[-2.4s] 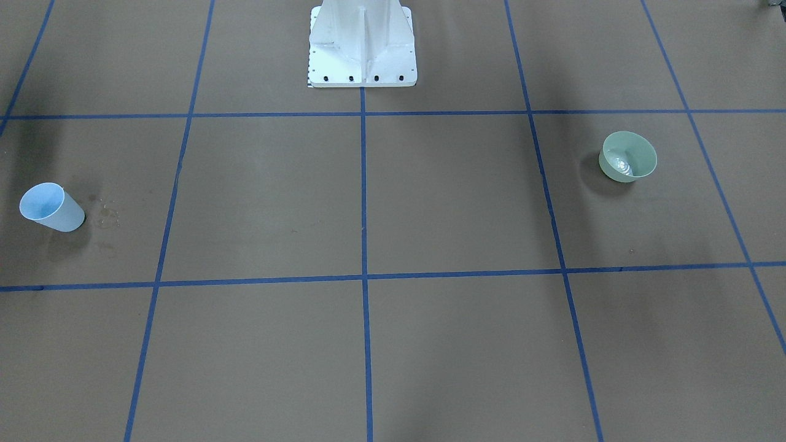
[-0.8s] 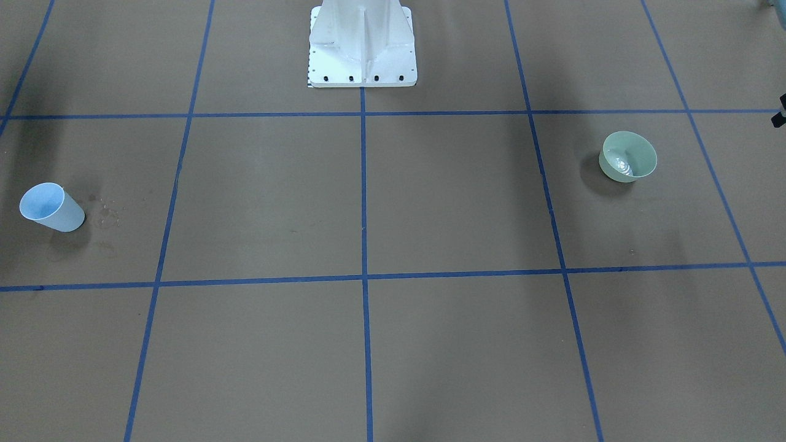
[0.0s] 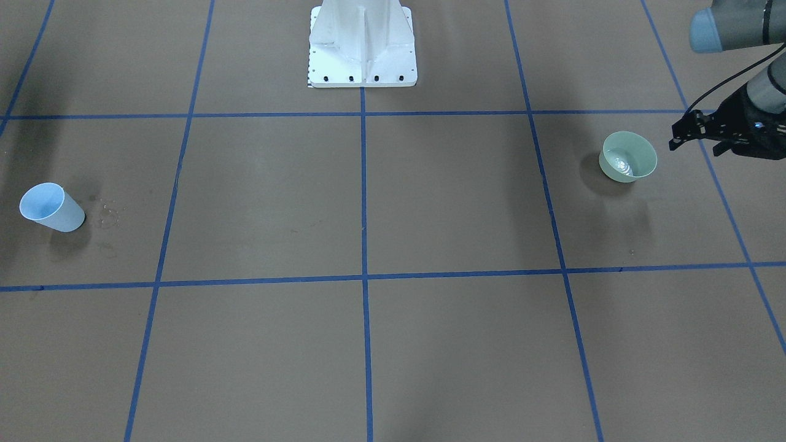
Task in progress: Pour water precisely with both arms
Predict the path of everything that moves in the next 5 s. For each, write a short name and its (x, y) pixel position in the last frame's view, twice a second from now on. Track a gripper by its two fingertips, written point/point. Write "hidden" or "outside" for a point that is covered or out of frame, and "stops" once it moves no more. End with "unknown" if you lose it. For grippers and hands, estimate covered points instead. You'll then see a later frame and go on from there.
pale green bowl: (628, 157) (628, 157) (628, 157) (584, 168) (528, 181) (461, 192) (391, 202) (363, 206) stops
robot's left gripper: (712, 154)/(671, 148) (677, 171)/(639, 163) (664, 170)/(641, 165) (629, 162)/(628, 162) (559, 184)/(558, 184) (447, 193)/(446, 193) (396, 204)/(395, 204) (391, 203)/(389, 203) (387, 200)/(386, 200) (396, 196)/(373, 198) (434, 181)/(392, 183)

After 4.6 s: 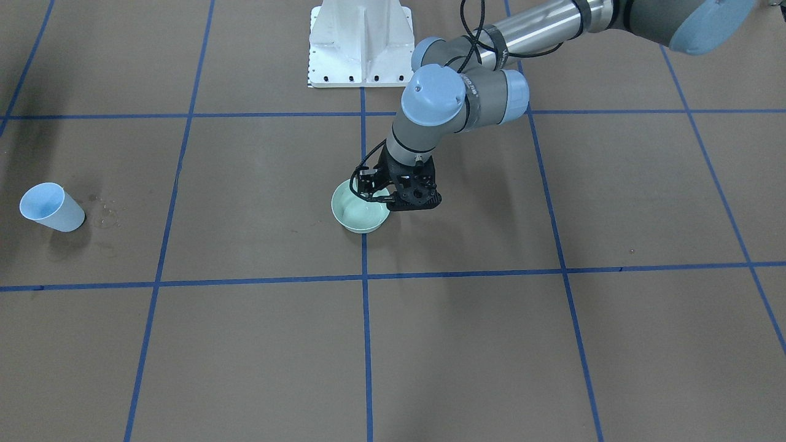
robot's left gripper: (399, 195)/(370, 196) (442, 180)/(400, 181) (462, 177)/(421, 180) stops
robot's right gripper: outside outside outside (32, 164)/outside (34, 158)/outside (49, 159)/(5, 184) (58, 175)/(15, 199) (65, 186)/(22, 210) (75, 190)/(31, 215) (79, 195)/(35, 218) (79, 196)/(35, 219)

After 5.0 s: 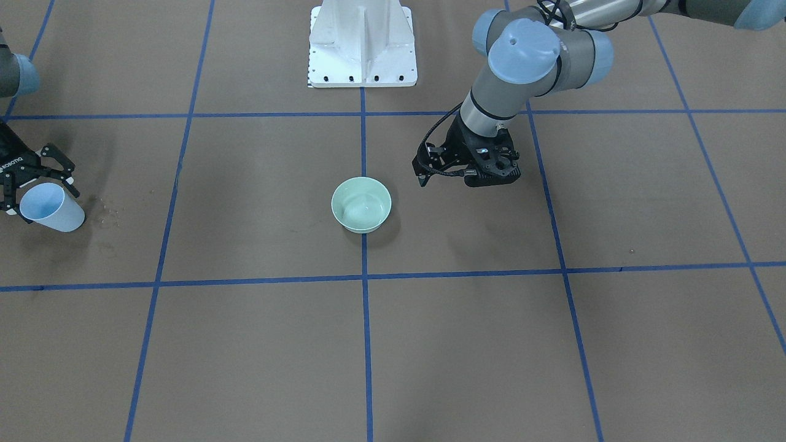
light blue cup: (52, 207) (60, 213) (68, 218) (117, 221) (206, 222) (249, 216) (284, 210) (318, 203) (325, 200) stops
robot's left gripper: (464, 179)/(423, 182) (464, 177)/(423, 180) (462, 174)/(420, 176) (467, 177)/(425, 179) (497, 193)/(455, 194) (544, 208)/(499, 204) (560, 211)/(516, 206) (565, 211)/(521, 206) (568, 211)/(524, 206) (574, 211)/(530, 207) (577, 215)/(534, 212)
robot's right gripper: (79, 196)/(35, 219) (76, 198)/(36, 220) (79, 203)/(45, 222) (121, 223)/(85, 240) (220, 222)/(183, 236) (300, 198)/(269, 208) (319, 190)/(294, 196) (334, 198)/(316, 205) (328, 197)/(319, 206) stops

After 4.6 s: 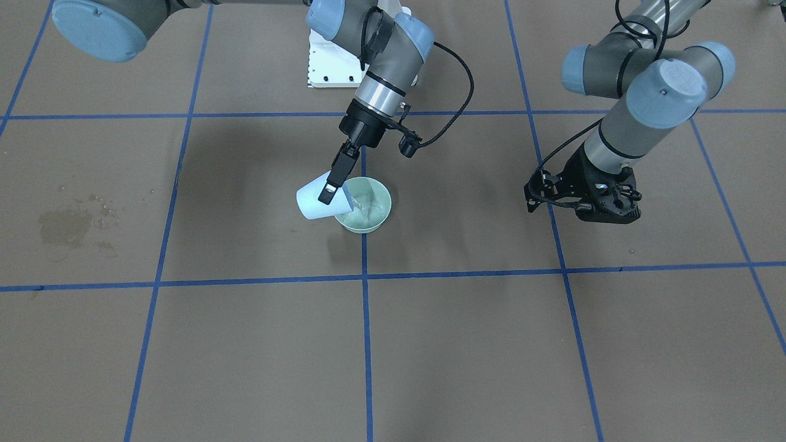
light blue cup: (324, 198) (322, 198) (320, 198) (308, 198) (287, 199) (266, 200) (210, 207) (114, 222) (72, 221) (43, 216) (25, 213)
robot's left gripper: (574, 211)/(531, 208) (577, 216)/(534, 213) (579, 221)/(536, 218) (581, 222)/(538, 219) (583, 223)/(541, 221) (584, 224)/(541, 221) (580, 224)/(536, 220) (575, 219)/(531, 216) (572, 216)/(528, 213) stops
robot's right gripper: (327, 193)/(323, 202) (323, 198)/(323, 207) (321, 197)/(323, 206) (319, 193)/(322, 201) (320, 193)/(321, 200) (300, 183)/(288, 188) (240, 211)/(211, 222) (142, 225)/(104, 238) (75, 208)/(35, 220) (54, 207)/(18, 218) (44, 211)/(8, 221)

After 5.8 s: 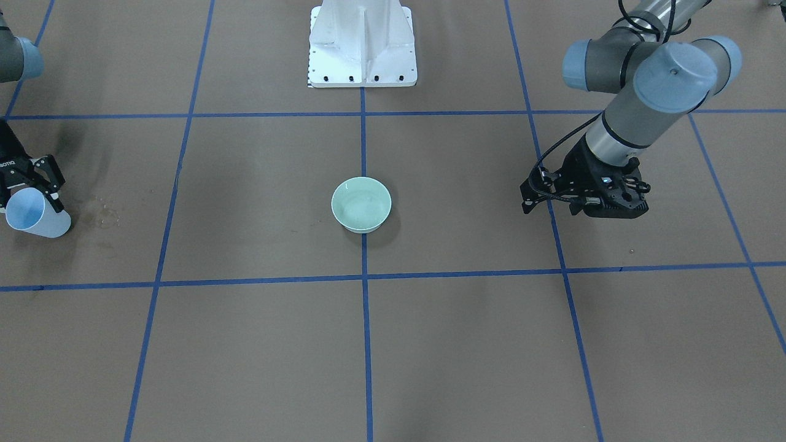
pale green bowl: (361, 205) (361, 205) (361, 205) (361, 205) (361, 205) (371, 203) (382, 201) (393, 199) (459, 196) (539, 192) (619, 188)
robot's left gripper: (569, 211)/(526, 209) (569, 211)/(525, 208) (567, 210)/(524, 208) (553, 205)/(510, 204) (475, 190)/(434, 191) (418, 192)/(378, 194) (400, 196)/(381, 197) (405, 197)/(404, 197) (528, 187)/(527, 187) (629, 182)/(628, 182) (659, 187)/(658, 187)
robot's right gripper: (60, 211)/(24, 220) (69, 205)/(21, 218) (67, 196)/(19, 210) (47, 183)/outside (2, 185)/outside outside outside outside stops

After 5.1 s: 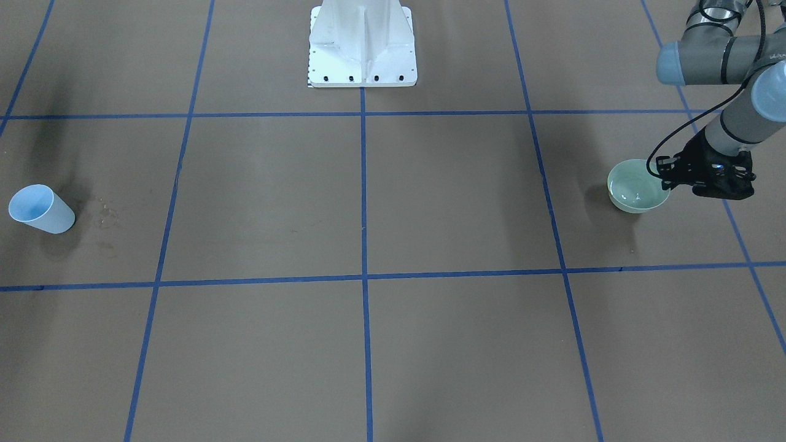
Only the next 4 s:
robot's left gripper: (665, 187)/(664, 187) (677, 187)/(665, 185) (734, 188)/(690, 182) outside/(749, 173) outside/(768, 164) outside/(771, 156) outside/(773, 154) outside/(781, 154) outside/(778, 145)

